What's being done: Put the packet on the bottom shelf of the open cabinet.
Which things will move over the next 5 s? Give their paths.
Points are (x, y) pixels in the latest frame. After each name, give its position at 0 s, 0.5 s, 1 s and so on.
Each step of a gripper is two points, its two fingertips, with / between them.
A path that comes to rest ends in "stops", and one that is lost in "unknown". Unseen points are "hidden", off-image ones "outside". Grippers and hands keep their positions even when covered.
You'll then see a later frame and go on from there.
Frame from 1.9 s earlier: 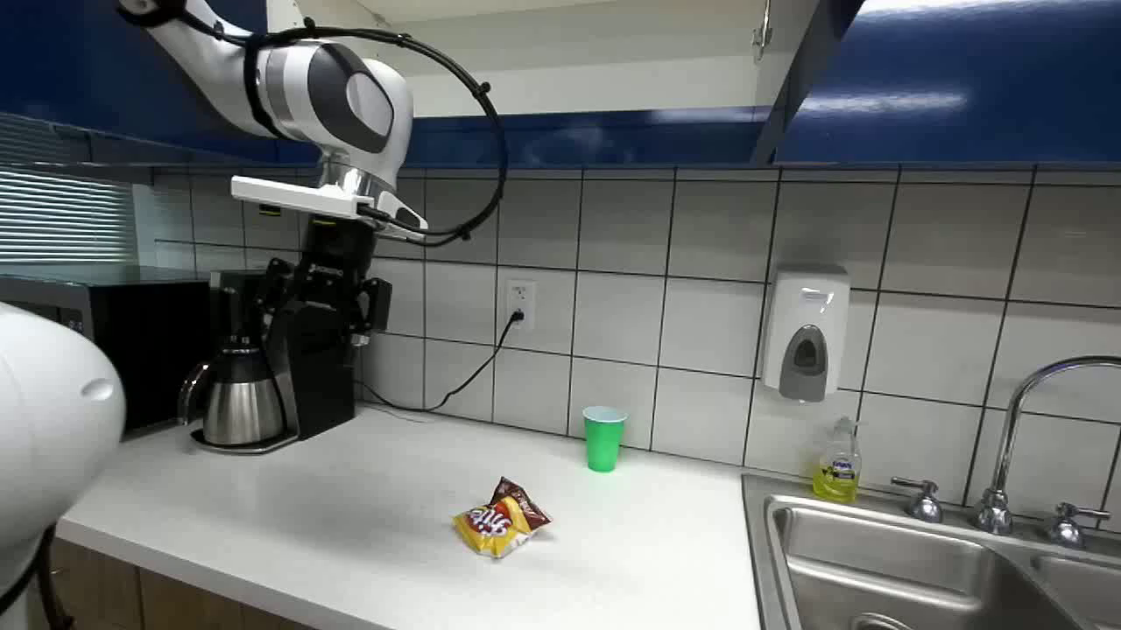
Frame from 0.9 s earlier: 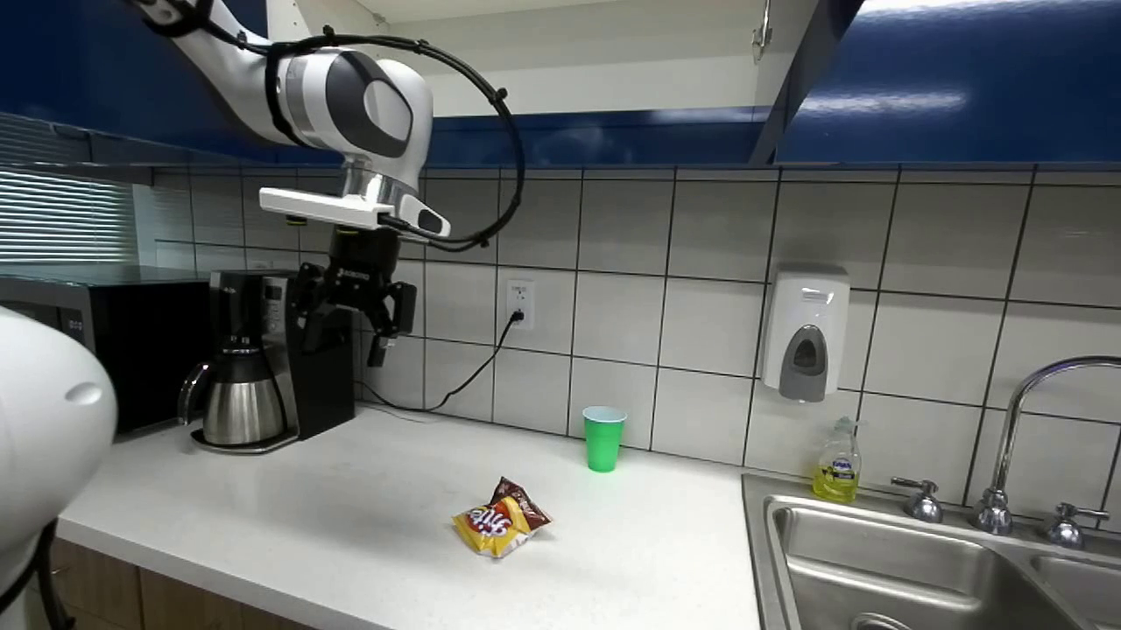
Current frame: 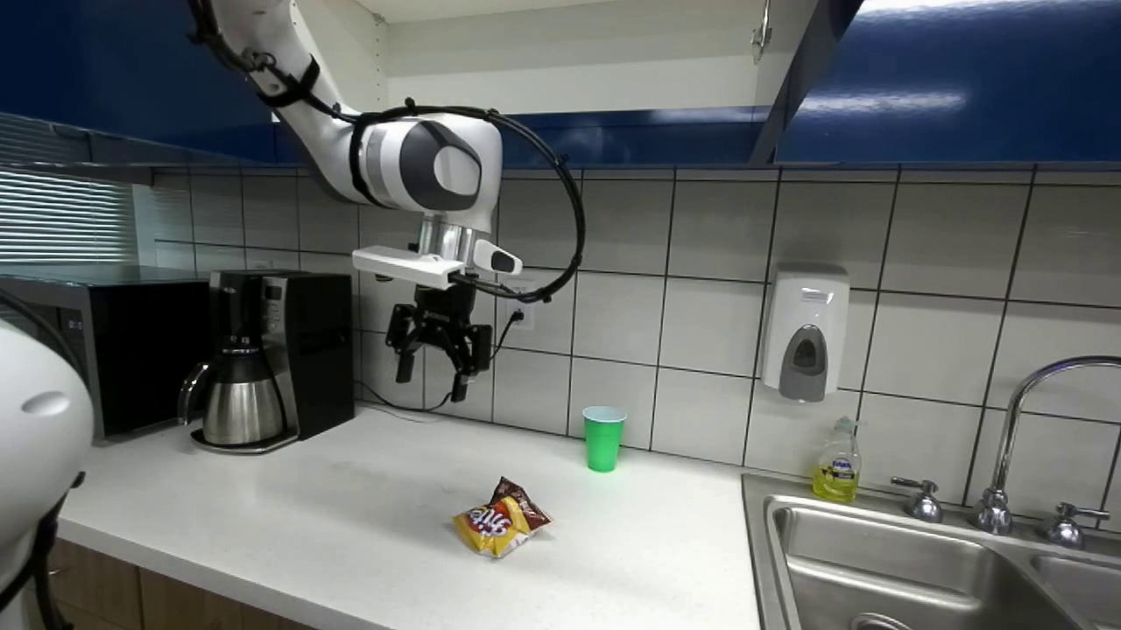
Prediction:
yellow and brown chip packet: (501, 520) (501, 520) (501, 520) (501, 520) (501, 520) (501, 520) (501, 520) (503, 521) (503, 520) (493, 509) (480, 496)
gripper: (457, 399)/(404, 383) (480, 434)/(431, 417) (485, 478)/(440, 460) (496, 505)/(455, 485) (506, 517)/(469, 495) (513, 523)/(480, 501) (514, 522)/(483, 499) (510, 524)/(487, 507) (502, 521)/(497, 518) (498, 510)/(498, 510) (476, 491)/(475, 491)

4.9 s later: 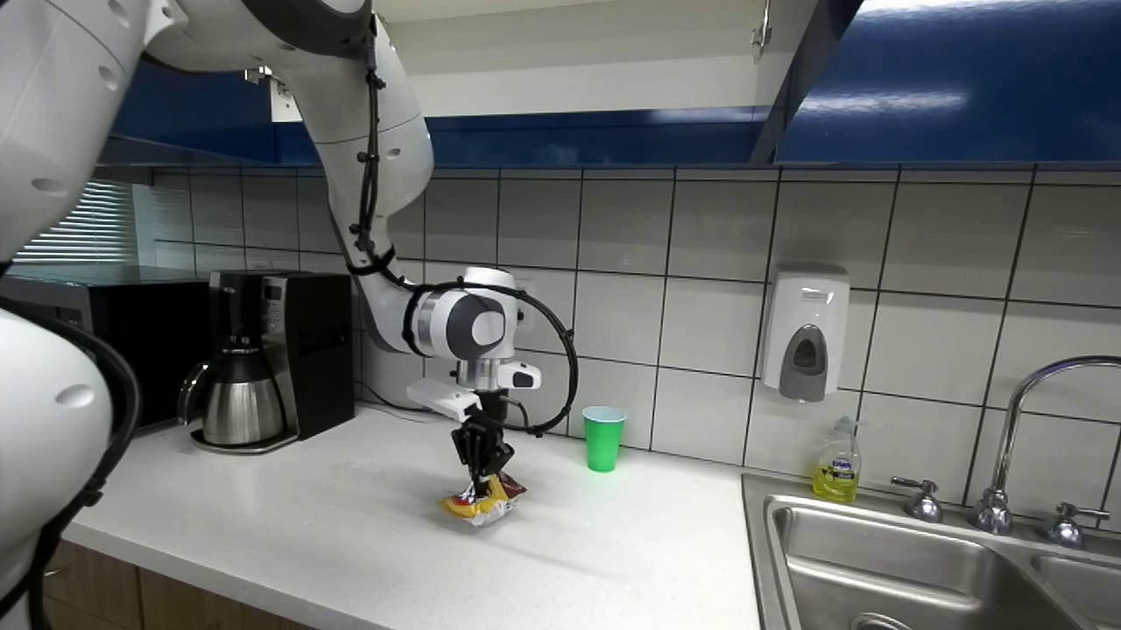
yellow and brown chip packet: (483, 499) (457, 481) (430, 464) (404, 442) (396, 347) (388, 253) (393, 142) (407, 81) (422, 49) (448, 65) (466, 83)
gripper: (480, 495)/(479, 495) (450, 470)/(449, 470) (438, 460)/(437, 460) (403, 444)/(402, 444) (384, 387)/(382, 387) (384, 253)/(383, 254) (390, 132)/(390, 132) (404, 78)/(403, 78) (419, 49)/(418, 49) (445, 65)/(445, 65) (466, 85)/(466, 85)

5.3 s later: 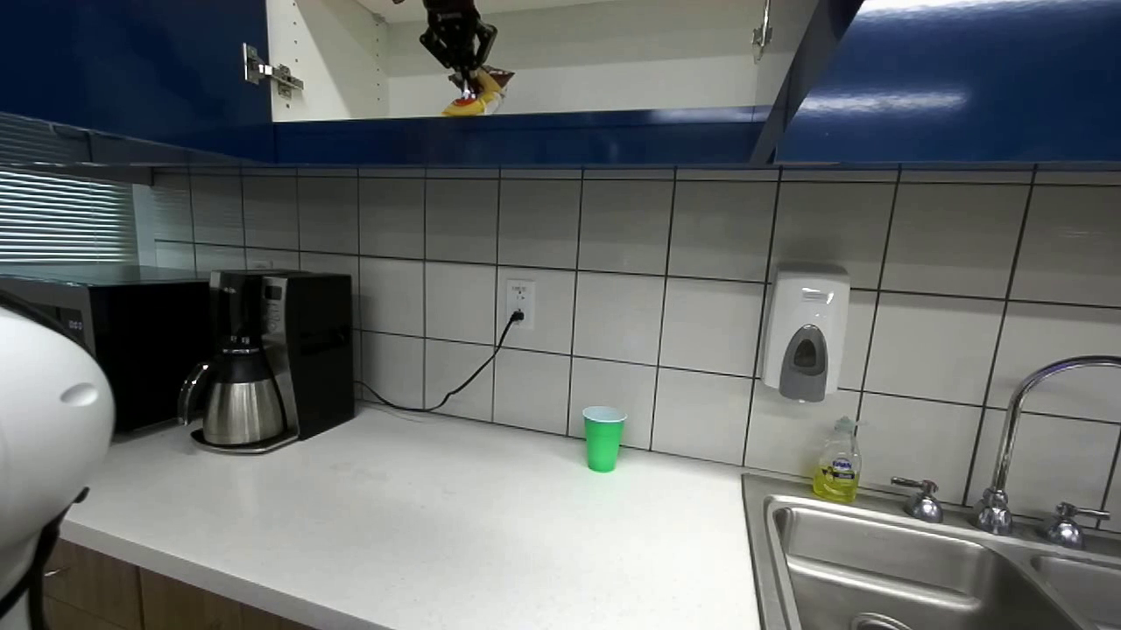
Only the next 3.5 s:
yellow and brown chip packet: (476, 94) (491, 109) stops
gripper: (475, 94)/(475, 94) (488, 106)/(482, 106) (501, 96)/(468, 97) (498, 83)/(453, 85) (466, 83)/(417, 83) (419, 92)/(361, 94) (394, 134)/(330, 136) (384, 209)/(317, 209)

